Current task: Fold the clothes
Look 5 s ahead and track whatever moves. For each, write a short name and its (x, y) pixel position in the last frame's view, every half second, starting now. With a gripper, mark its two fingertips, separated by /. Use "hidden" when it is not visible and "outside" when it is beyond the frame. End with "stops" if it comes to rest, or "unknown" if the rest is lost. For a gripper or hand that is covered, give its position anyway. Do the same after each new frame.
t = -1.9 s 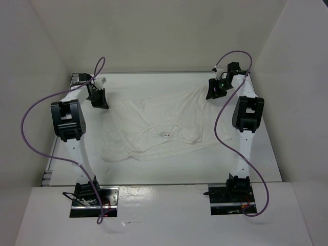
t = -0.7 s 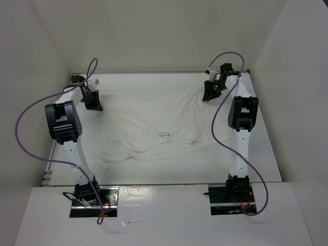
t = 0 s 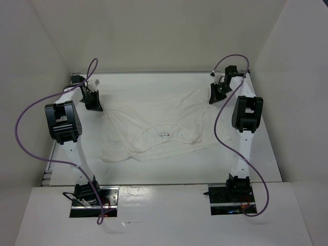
robot's left gripper: (102, 110)/(102, 110) (99, 111)/(104, 110) (95, 103)/(105, 101) (106, 102)/(115, 101) (108, 104)/(115, 104) (108, 106)/(115, 106) (109, 107)/(115, 107) (109, 108)/(114, 108) (109, 109)/(111, 109) (104, 87)/(104, 87) (103, 95)/(110, 95)
robot's right gripper: (210, 103)/(210, 103) (209, 102)/(214, 102) (212, 83)/(219, 81) (208, 92)/(216, 90) (207, 91)/(214, 89) (204, 93)/(212, 91) (204, 93)/(210, 91) (202, 92)/(209, 90) (204, 91)/(204, 91) (207, 90)/(207, 90) (208, 88)/(208, 88)

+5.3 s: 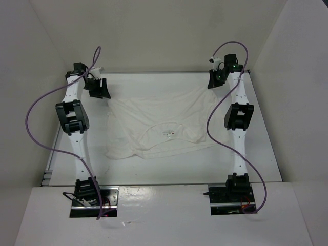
white shirt: (166, 123) (166, 123) (166, 123) (165, 123) (164, 122) (164, 122) (164, 122) (164, 122) (165, 118) (167, 115) (167, 116)
robot's left gripper: (103, 98)/(110, 98) (108, 99)/(113, 100) (117, 104)/(121, 105) (114, 105)/(114, 105) (105, 98)/(111, 98) (105, 98)/(111, 98) (109, 100)/(110, 100) (110, 96)/(110, 96) (109, 94)/(109, 94) (104, 91)/(109, 91) (103, 97)/(111, 96)
robot's right gripper: (208, 88)/(208, 88) (207, 88)/(207, 88) (207, 88)/(207, 88) (206, 88)/(206, 88) (205, 89)/(205, 89) (204, 89)/(204, 89) (203, 91)/(203, 91) (204, 91)/(204, 91) (208, 84)/(208, 84) (209, 78)/(214, 77) (207, 91)/(218, 88)

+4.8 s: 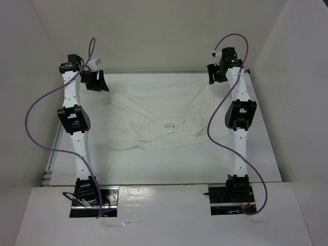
white shirt: (167, 116) (167, 116) (167, 116) (167, 117) (167, 122) (166, 129) stops
robot's left gripper: (102, 91)/(109, 90) (114, 109)/(125, 109) (115, 111)/(127, 109) (118, 114)/(132, 113) (114, 116)/(128, 116) (112, 120)/(126, 121) (103, 84)/(116, 84) (110, 101)/(118, 100) (112, 101)/(120, 100) (115, 101)/(122, 101) (119, 101)/(124, 101)
robot's right gripper: (209, 84)/(218, 82) (198, 104)/(210, 99) (199, 93)/(211, 90) (199, 102)/(211, 99) (201, 110)/(215, 107) (204, 120)/(218, 117) (215, 97)/(230, 95) (217, 103)/(231, 101) stops

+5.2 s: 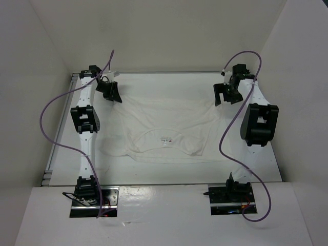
white shirt: (166, 130) (166, 130) (166, 130) (166, 130) (166, 130) (167, 129) (168, 128) (168, 128) (168, 128) (166, 126) (164, 122)
robot's left gripper: (121, 102)/(122, 102) (122, 103)/(122, 103) (122, 104)/(122, 104) (122, 104)/(122, 104) (122, 105)/(122, 105) (117, 103)/(122, 103) (115, 101)/(123, 101) (116, 100)/(122, 100) (121, 101)/(121, 101) (115, 99)/(115, 99) (113, 90)/(113, 90)
robot's right gripper: (216, 105)/(230, 103) (212, 103)/(224, 103) (215, 102)/(223, 103) (214, 101)/(220, 101) (216, 101)/(216, 101) (218, 93)/(218, 93) (216, 97)/(216, 97) (213, 100)/(213, 100) (212, 101)/(212, 101) (215, 96)/(215, 96) (215, 92)/(215, 92)

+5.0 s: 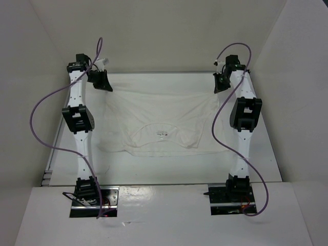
white shirt: (164, 122) (165, 119) (165, 114) (165, 123) (165, 126) (165, 129) (165, 131) (165, 134) stops
robot's left gripper: (112, 91)/(112, 91) (111, 87)/(111, 87) (107, 92)/(107, 92) (108, 108)/(108, 108) (105, 113)/(105, 113) (107, 126)/(107, 126) (106, 130)/(106, 130) (101, 142)/(103, 143) (98, 135)/(101, 137) (115, 126)/(120, 128) (116, 130)/(123, 131)
robot's right gripper: (215, 92)/(215, 92) (217, 84)/(217, 84) (224, 83)/(224, 83) (225, 100)/(225, 100) (228, 109)/(228, 109) (229, 122)/(229, 122) (229, 130)/(229, 130) (228, 144)/(232, 140) (219, 135)/(223, 130) (195, 130)/(203, 123) (197, 137)/(209, 130)

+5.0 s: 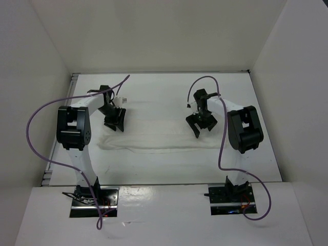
white shirt: (163, 135) (163, 129) (163, 120) (162, 116) (162, 116) (162, 116) (162, 116) (162, 116) (162, 118) (160, 121) (159, 123)
robot's left gripper: (116, 130)/(123, 131) (116, 127)/(124, 127) (118, 112)/(126, 113) (100, 102)/(113, 103) (85, 120)/(98, 118) (88, 124)/(100, 122) (90, 124)/(101, 122) (90, 124)/(102, 122) (92, 125)/(103, 123) stops
robot's right gripper: (197, 137)/(209, 130) (198, 130)/(210, 126) (197, 118)/(209, 114) (183, 112)/(192, 105) (175, 117)/(180, 112) (172, 115)/(176, 110) (171, 118)/(173, 115) (171, 119)/(171, 119) (169, 128)/(169, 128) (172, 132)/(172, 132) (167, 142)/(167, 140)

